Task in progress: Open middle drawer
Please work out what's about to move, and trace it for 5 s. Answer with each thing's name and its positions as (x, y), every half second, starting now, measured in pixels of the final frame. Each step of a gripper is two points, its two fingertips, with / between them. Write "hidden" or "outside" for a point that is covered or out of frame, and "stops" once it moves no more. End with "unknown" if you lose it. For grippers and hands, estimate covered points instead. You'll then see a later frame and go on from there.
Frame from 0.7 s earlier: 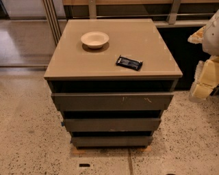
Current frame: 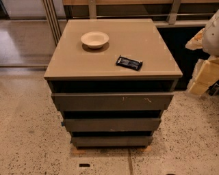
robot gripper: (186, 46)/(190, 95) (164, 92)/(167, 106) (154, 112)/(156, 115) (150, 120)/(152, 122) (146, 127)/(147, 129) (141, 130)/(143, 132) (137, 132)/(138, 135) (137, 134)/(138, 136) (135, 136)/(136, 139) (134, 133)/(134, 142) (136, 122)/(135, 152)

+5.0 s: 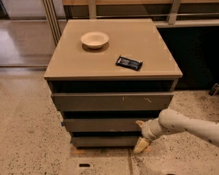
grey drawer: (112, 123) (112, 123) (112, 123) (112, 123) (112, 123) (112, 123) (112, 123) (112, 123) (112, 124) (112, 126) (112, 129)
robot gripper: (136, 122)/(135, 152) (136, 118)/(135, 151) (135, 117)/(134, 151) (134, 116)/(134, 150) (133, 115)/(133, 146) (132, 113)/(132, 143) (133, 114)/(133, 144) (134, 116)/(134, 146) (134, 118)/(135, 149) (134, 120)/(137, 152) (135, 127)/(142, 158)

